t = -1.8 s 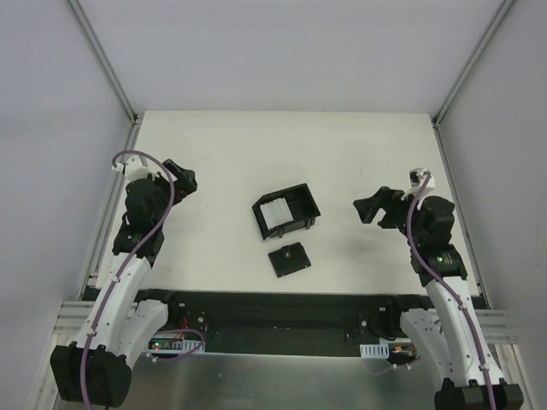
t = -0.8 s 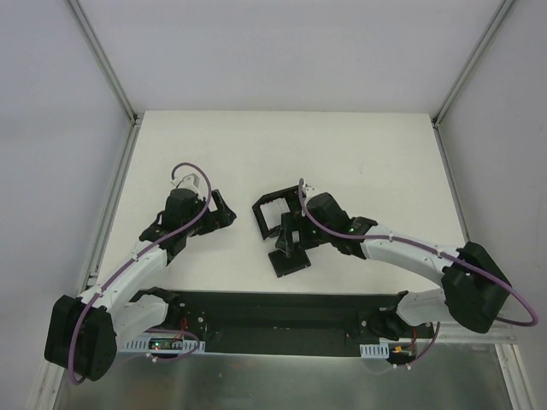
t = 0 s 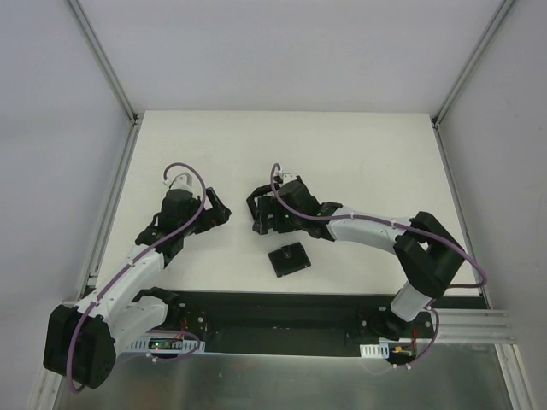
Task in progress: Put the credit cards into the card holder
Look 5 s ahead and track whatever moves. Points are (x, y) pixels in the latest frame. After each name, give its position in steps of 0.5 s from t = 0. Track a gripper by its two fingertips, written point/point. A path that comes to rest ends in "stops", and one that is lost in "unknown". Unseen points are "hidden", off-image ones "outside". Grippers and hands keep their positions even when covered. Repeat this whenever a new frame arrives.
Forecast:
black card holder with blue sleeves: (290, 260) (290, 260) (289, 260) (287, 260) (285, 261) (284, 261) (283, 261) (276, 262) (269, 262) stops
robot's left gripper: (205, 219)/(229, 210) (203, 220)/(228, 211) (212, 225)/(236, 219) (224, 247)/(246, 243) (230, 253)/(251, 245) (228, 260)/(248, 252) (236, 270)/(256, 263) (243, 270)/(259, 263) (244, 269)/(258, 262) (257, 253)/(271, 249) (264, 250)/(280, 247)
robot's right gripper: (254, 227)/(279, 224) (246, 220)/(270, 217) (282, 243)/(302, 239) (295, 257)/(310, 256) (284, 277)/(294, 278) (282, 258)/(295, 257) (293, 265)/(303, 263) (268, 282)/(276, 280) (278, 261)/(288, 260) (273, 269)/(282, 267) (280, 279)/(291, 277)

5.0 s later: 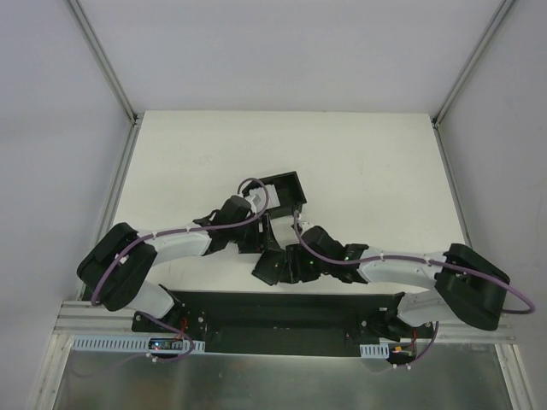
robot's left gripper: (264, 250)/(280, 247) (254, 260)/(270, 259) (253, 264)/(263, 261) (258, 265)/(263, 263) (261, 261)/(261, 261) (264, 263)/(264, 263) (263, 264)/(264, 264) (263, 264)/(264, 264) (262, 265)/(263, 265) (258, 266)/(259, 266) (255, 265)/(256, 265)
robot's right gripper: (280, 279)/(291, 277) (280, 274)/(290, 274) (276, 270)/(283, 271) (274, 270)/(280, 271) (278, 269)/(286, 268) (272, 262)/(280, 260) (270, 268)/(276, 266) (271, 264)/(279, 261) (271, 270)/(275, 268) (268, 272)/(270, 271) (266, 274)/(266, 274)

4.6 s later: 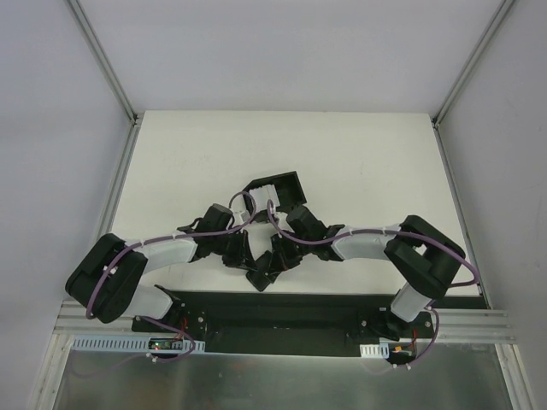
black card holder with blue sleeves: (265, 271) (265, 272) (265, 272) (265, 272) (263, 270) (258, 264) (258, 264) (256, 261) stops
robot's left gripper: (257, 266)/(258, 265) (255, 265)/(256, 265) (255, 265)/(255, 265) (255, 265)/(256, 265) (256, 263)/(256, 263) (248, 257)/(248, 257) (250, 261)/(251, 261) (247, 259)/(248, 259) stops
robot's right gripper: (268, 273)/(268, 272) (265, 274)/(265, 274) (266, 276)/(266, 276) (266, 279)/(268, 277) (269, 287)/(269, 287) (278, 280)/(289, 273) (262, 258)/(280, 259) (265, 265)/(283, 267) (261, 262)/(280, 263) (265, 260)/(274, 261) (271, 262)/(274, 262)

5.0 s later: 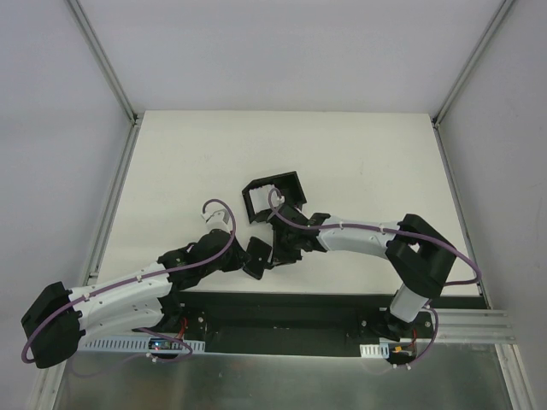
black card holder with blue sleeves: (257, 258) (261, 259) (265, 257) (266, 255) (265, 255) (265, 255) (265, 255) (262, 256) (266, 259) stops
robot's left gripper: (249, 256)/(250, 256) (243, 258)/(253, 257) (247, 247)/(265, 246) (255, 253)/(267, 254) (257, 254)/(264, 255) (258, 248)/(263, 248) (260, 248)/(261, 248) (255, 250)/(256, 250) (247, 254)/(248, 254) stops
robot's right gripper: (272, 263)/(276, 263) (278, 261)/(279, 261) (279, 251)/(279, 251) (276, 251)/(277, 251) (276, 251)/(276, 251) (276, 251)/(276, 251) (276, 251)/(276, 251) (266, 248)/(267, 248) (292, 256)/(292, 256) (305, 263)/(306, 263) (300, 252)/(310, 251)

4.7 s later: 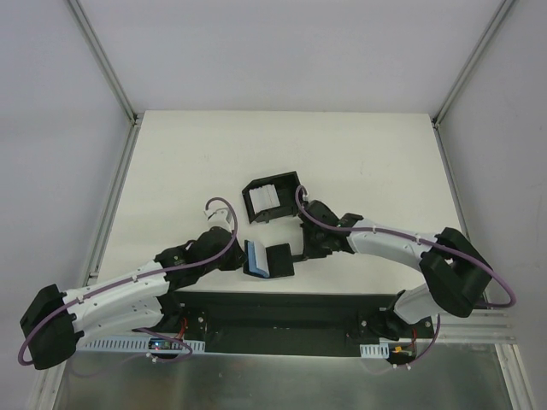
black plastic bin with white cards: (273, 197) (273, 197) (273, 197) (273, 197) (273, 197) (273, 197) (273, 197) (273, 197) (273, 197) (273, 197) (285, 200)
robot's left gripper: (247, 256)/(247, 256) (247, 257)/(247, 257) (248, 256)/(249, 256) (248, 256)/(249, 256) (248, 255)/(249, 255) (241, 264)/(242, 264) (240, 268)/(240, 268) (242, 266)/(242, 266) (242, 259)/(242, 259) (242, 253)/(242, 253) (242, 253)/(242, 253)
robot's right gripper: (304, 256)/(306, 256) (289, 242)/(301, 241) (260, 251)/(272, 249) (256, 252)/(268, 251) (264, 256)/(271, 255) (282, 266)/(288, 265) (288, 259)/(293, 258) (289, 243)/(297, 241) (279, 208)/(295, 206) (273, 196)/(291, 194) (285, 201)/(303, 199)

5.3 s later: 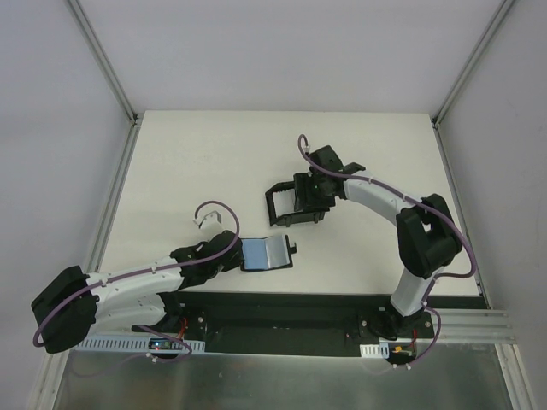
black credit card: hidden hidden hidden hidden hidden hidden hidden (298, 198) (301, 186) (292, 220) (275, 251)
robot's right gripper: (296, 209)/(315, 207) (292, 198)/(312, 197) (289, 202)/(307, 201) (289, 202)/(302, 202) (292, 203)/(299, 203) (293, 203)/(296, 203) (294, 202)/(296, 202) (298, 200)/(298, 200) (305, 184)/(305, 184) (298, 216)/(298, 216) (279, 248)/(279, 248)

